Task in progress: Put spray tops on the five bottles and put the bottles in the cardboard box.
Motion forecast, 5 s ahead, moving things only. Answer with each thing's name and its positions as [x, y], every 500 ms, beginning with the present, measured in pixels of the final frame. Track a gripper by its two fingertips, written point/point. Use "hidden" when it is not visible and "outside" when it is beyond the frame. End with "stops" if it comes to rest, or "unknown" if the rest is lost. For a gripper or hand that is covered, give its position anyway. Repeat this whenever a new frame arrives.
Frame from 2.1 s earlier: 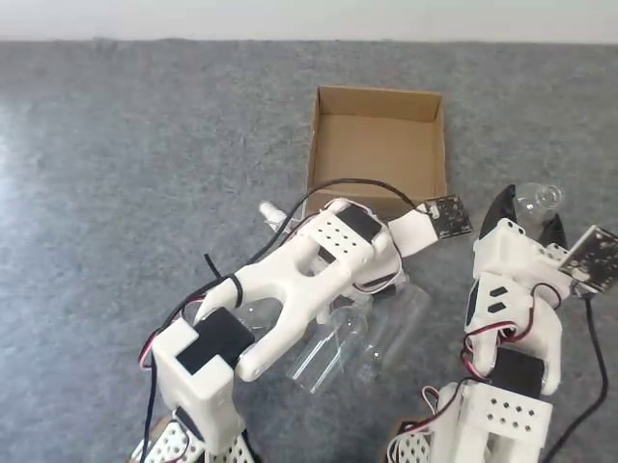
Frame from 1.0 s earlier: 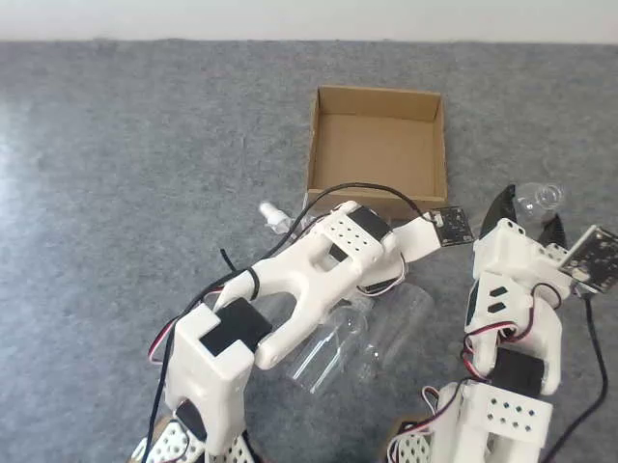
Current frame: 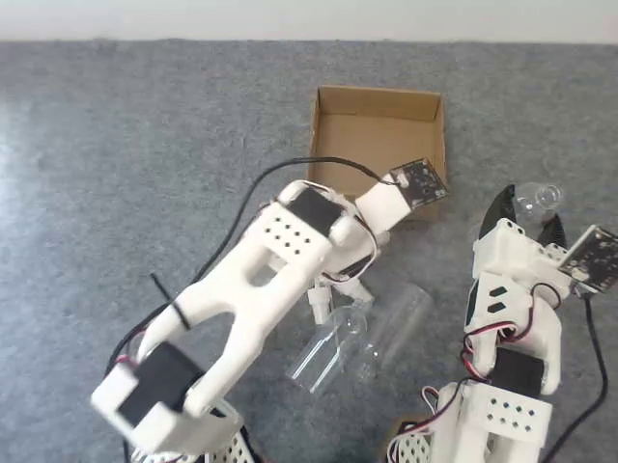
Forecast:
clear plastic bottle: [529, 214] [503, 210] [460, 209] [434, 214] [428, 216] stops
white spray top with tube: hidden hidden hidden hidden hidden hidden [134, 324] [135, 320] [139, 313] [134, 314] [120, 299]
left gripper: [313, 236]/[326, 250] [261, 233]/[279, 243] [196, 237]/[217, 245] [150, 260]/[171, 265] [126, 294]/[146, 298] [131, 311]/[152, 314] [130, 311]/[151, 316] [129, 304]/[150, 311] [134, 297]/[154, 306] [133, 303]/[154, 312] [118, 287]/[138, 295]
right gripper: [513, 184]/[557, 212] [483, 181]/[529, 203] [435, 184]/[485, 195] [407, 192]/[458, 194] [401, 195]/[452, 195] stops

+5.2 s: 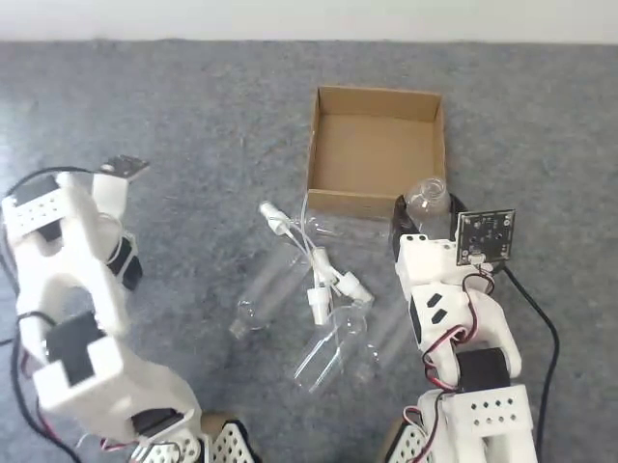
clear plastic bottle: [428, 216] [428, 216] [415, 227] [402, 236] [391, 242] [383, 246] [374, 250] [361, 256] [351, 261] stops
white spray top with tube: [115, 293] [136, 288] hidden hidden [219, 164] [241, 148] [254, 132] [259, 140] [266, 152] [273, 157] [300, 183]
left gripper: [112, 281]/[132, 288] [134, 271]/[155, 279] [145, 242]/[167, 247] [161, 210]/[184, 211] [194, 163]/[221, 161] [227, 126]/[258, 122] [236, 106]/[273, 101] [237, 114]/[278, 109] [245, 124]/[286, 121] [252, 129]/[294, 127] [280, 155]/[321, 157]
right gripper: [401, 196]/[452, 194] [401, 196]/[452, 194] [388, 210]/[438, 206] [375, 224]/[425, 216] [364, 232]/[414, 221] [355, 238]/[405, 224] [346, 243]/[395, 225] [332, 250]/[378, 228] [321, 256]/[364, 230] [315, 260]/[353, 231] [317, 256]/[356, 227]

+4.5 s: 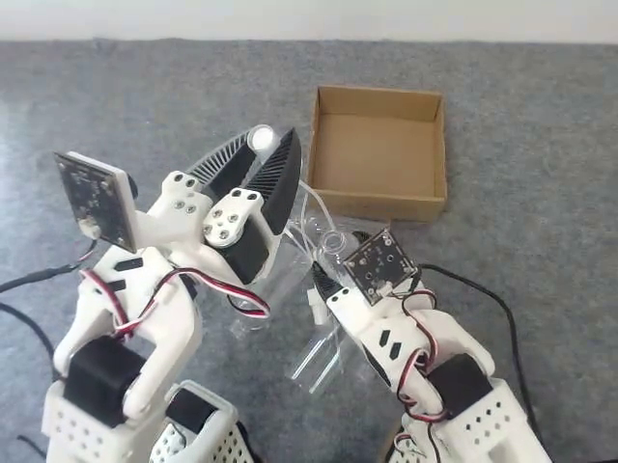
clear plastic bottle: [345, 262] [347, 259] [354, 260] [362, 260] [370, 260] [371, 260] [372, 260] [374, 256] [376, 248] [385, 244] [390, 243]
white spray top with tube: [273, 157] [300, 183] [314, 195] [327, 208] [341, 220] [347, 222] [358, 228] [365, 227] [368, 218] [378, 211] [383, 208]
left gripper: [252, 129]/[294, 127] [280, 155]/[321, 157] [296, 167]/[334, 171] [312, 178]/[348, 186] [328, 190]/[361, 200] [342, 190]/[367, 201] [351, 195]/[383, 214] [354, 201]/[396, 230] [354, 206]/[403, 243] [349, 205]/[403, 242] [318, 187]/[377, 217]
right gripper: [315, 260]/[353, 231] [317, 256]/[356, 227] [323, 258]/[362, 224] [328, 261]/[369, 222] [334, 263]/[375, 219] [335, 263]/[374, 219] [336, 262]/[374, 220] [338, 254]/[379, 217] [342, 240]/[386, 213] [351, 225]/[398, 204] [356, 219]/[404, 200]

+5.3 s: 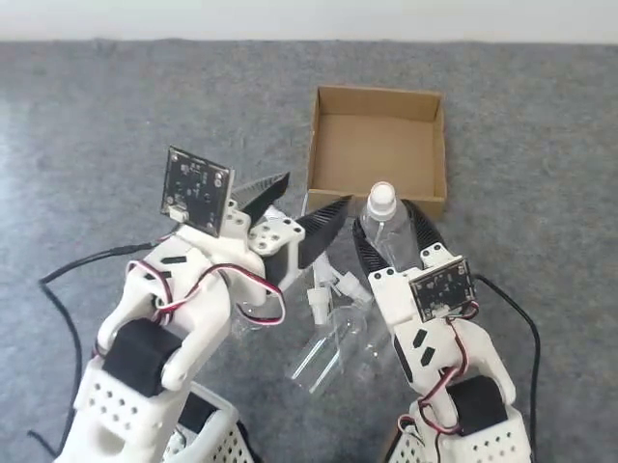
clear plastic bottle: [390, 243] [404, 238] [412, 230] [413, 203] [388, 165] [339, 162] [327, 168] [329, 176] [333, 183] [336, 189] [334, 190]
white spray top with tube: [383, 208] [399, 202] [411, 195] [419, 163] [398, 112] [344, 105] [331, 113] [335, 127] [338, 140] [339, 147] [331, 145]
left gripper: [290, 172]/[351, 196] [255, 200]/[311, 207] [249, 195]/[304, 200] [260, 201]/[315, 209] [257, 200]/[312, 206] [262, 199]/[316, 209] [264, 199]/[317, 210] [265, 199]/[317, 212] [265, 198]/[317, 210] [260, 197]/[312, 206] [254, 197]/[305, 205]
right gripper: [356, 219]/[404, 200] [369, 214]/[419, 198] [379, 203]/[431, 188] [381, 177]/[438, 165] [356, 136]/[411, 129] [305, 135]/[358, 125] [293, 142]/[344, 129] [296, 153]/[347, 140] [301, 163]/[351, 149] [305, 172]/[354, 157] [301, 172]/[350, 154]

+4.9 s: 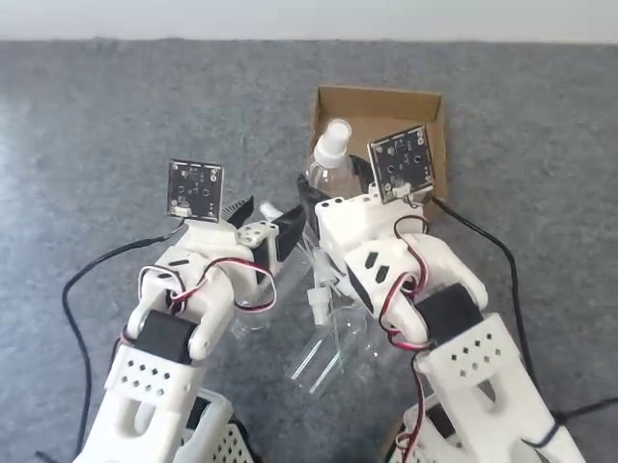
clear plastic bottle: [334, 192] [332, 184] [330, 175] [329, 174] [320, 179] [320, 187] [324, 188] [329, 186] [340, 157] [346, 123] [342, 113]
white spray top with tube: [333, 149] [325, 130] [316, 112] [316, 107] [304, 115] [321, 143] [332, 155] [341, 163] [351, 136] [353, 99] [349, 84]
left gripper: [253, 196]/[304, 204] [257, 202]/[309, 211] [262, 207]/[315, 218] [269, 215]/[324, 231] [280, 209]/[327, 239] [271, 203]/[317, 230] [259, 200]/[309, 219] [249, 198]/[303, 208] [205, 182]/[261, 180] [175, 171]/[227, 161] [174, 171]/[225, 161]
right gripper: [301, 175]/[351, 155] [299, 163]/[349, 147] [297, 152]/[348, 139] [297, 149]/[348, 137] [285, 158]/[336, 142] [284, 168]/[339, 151] [290, 170]/[346, 154] [297, 170]/[353, 155] [310, 141]/[363, 129] [320, 111]/[368, 102] [319, 99]/[366, 93]

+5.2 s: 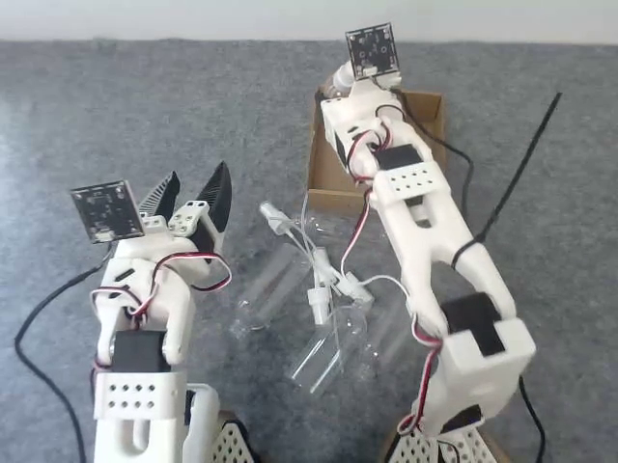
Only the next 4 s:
right gripper: [319, 95]/[365, 90] [324, 101]/[369, 96] [325, 103]/[369, 98] [322, 104]/[371, 98] [323, 109]/[378, 100] [322, 110]/[380, 100] [322, 110]/[380, 100] [326, 123]/[381, 113] [330, 116]/[388, 104]

